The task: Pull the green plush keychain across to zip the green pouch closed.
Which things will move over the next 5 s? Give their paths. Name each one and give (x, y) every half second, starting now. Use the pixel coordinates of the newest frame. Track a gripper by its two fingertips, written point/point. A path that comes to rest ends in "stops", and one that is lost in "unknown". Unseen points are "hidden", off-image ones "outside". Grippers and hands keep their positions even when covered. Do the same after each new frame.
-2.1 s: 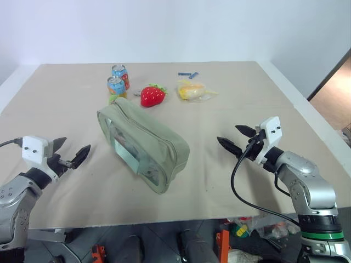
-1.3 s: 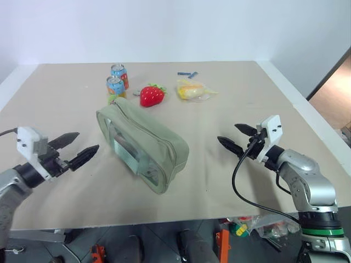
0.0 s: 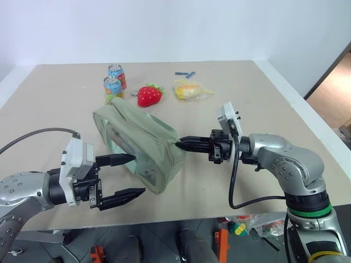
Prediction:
green pouch with clear window: (140, 144) (168, 125) (172, 123) (174, 124) (172, 124) (173, 125) (174, 126) (175, 125) (176, 125) (175, 125) (168, 129)
green plush ring keychain: (112, 102) (114, 114) (124, 107) (127, 106) (124, 106) (124, 107) (126, 110) (126, 111) (127, 112) (125, 112) (118, 120)
left gripper: (136, 158)/(145, 189) (141, 157)/(151, 188) (141, 154)/(151, 185) (142, 143)/(153, 172) (144, 136)/(156, 164) (140, 136)/(152, 161) (131, 135)/(144, 159) (138, 137)/(150, 164) (150, 139)/(160, 169) (151, 141)/(160, 172) (150, 144)/(159, 173)
right gripper: (179, 139)/(175, 144) (206, 100)/(207, 105) (213, 90)/(213, 104) (228, 85)/(220, 105) (209, 114)/(204, 124) (208, 118)/(206, 123) (211, 118)/(210, 124) (216, 114)/(213, 122) (223, 112)/(216, 123) (218, 116)/(212, 122) (213, 113)/(208, 119)

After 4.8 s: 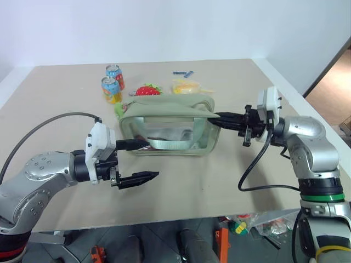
green pouch with clear window: (170, 125) (166, 136) (173, 132) (175, 128) (173, 129) (173, 129) stops
green plush ring keychain: (121, 111) (114, 133) (114, 130) (122, 118) (121, 119) (120, 119) (126, 108) (132, 97) (145, 94) (153, 103) (149, 104)
left gripper: (150, 144)/(159, 173) (149, 145)/(159, 174) (149, 146)/(158, 175) (149, 147)/(158, 176) (106, 118)/(122, 133) (103, 113)/(120, 122) (114, 101)/(125, 108) (125, 89)/(131, 94) (142, 85)/(144, 89) (152, 90)/(160, 100) (130, 95)/(142, 112)
right gripper: (213, 113)/(208, 119) (212, 112)/(207, 118) (217, 113)/(212, 118) (218, 117)/(213, 122) (217, 119)/(212, 125) (217, 120)/(212, 126) (217, 121)/(212, 127) (217, 122)/(212, 128) stops

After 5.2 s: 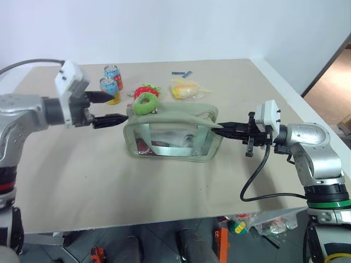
green pouch with clear window: (173, 132) (174, 132) (176, 131) (179, 131) (183, 130) (183, 131) (185, 132) (187, 133) (190, 132) (193, 131) (195, 130)
green plush ring keychain: (145, 104) (146, 103) (147, 102) (149, 102) (151, 100) (152, 99) (152, 96) (160, 89) (193, 90) (226, 92) (248, 97)
left gripper: (115, 97)/(128, 117) (122, 115)/(129, 125) (135, 124)/(137, 126) (138, 125)/(140, 126) (141, 127)/(142, 128) (141, 127)/(142, 129) (143, 126)/(145, 128) (145, 126)/(147, 128) (149, 124)/(150, 126) (152, 122)/(153, 124) (154, 122)/(155, 124)
right gripper: (216, 124)/(211, 130) (217, 124)/(211, 131) (220, 115)/(214, 127) (220, 80)/(214, 100) (171, 78)/(159, 90) (155, 93)/(145, 106) (154, 91)/(149, 97) (161, 84)/(158, 87) (194, 87)/(191, 90) (227, 89)/(224, 92) (250, 94)/(247, 97)

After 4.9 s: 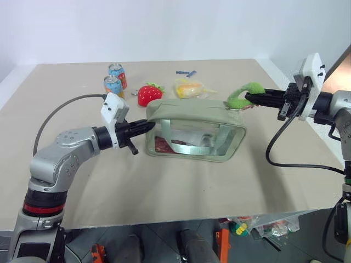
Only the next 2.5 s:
green plush ring keychain: (246, 95) (256, 107) (251, 133) (241, 130) hidden hidden
left gripper: (154, 122)/(155, 124) (154, 122)/(155, 124) (154, 122)/(156, 124) (151, 120)/(154, 124) (139, 107)/(153, 120) (124, 99)/(143, 115)
right gripper: (247, 93)/(245, 96) (257, 104)/(255, 107) (252, 129)/(250, 133) (245, 118)/(242, 127) (270, 87)/(257, 105) (279, 76)/(261, 99)

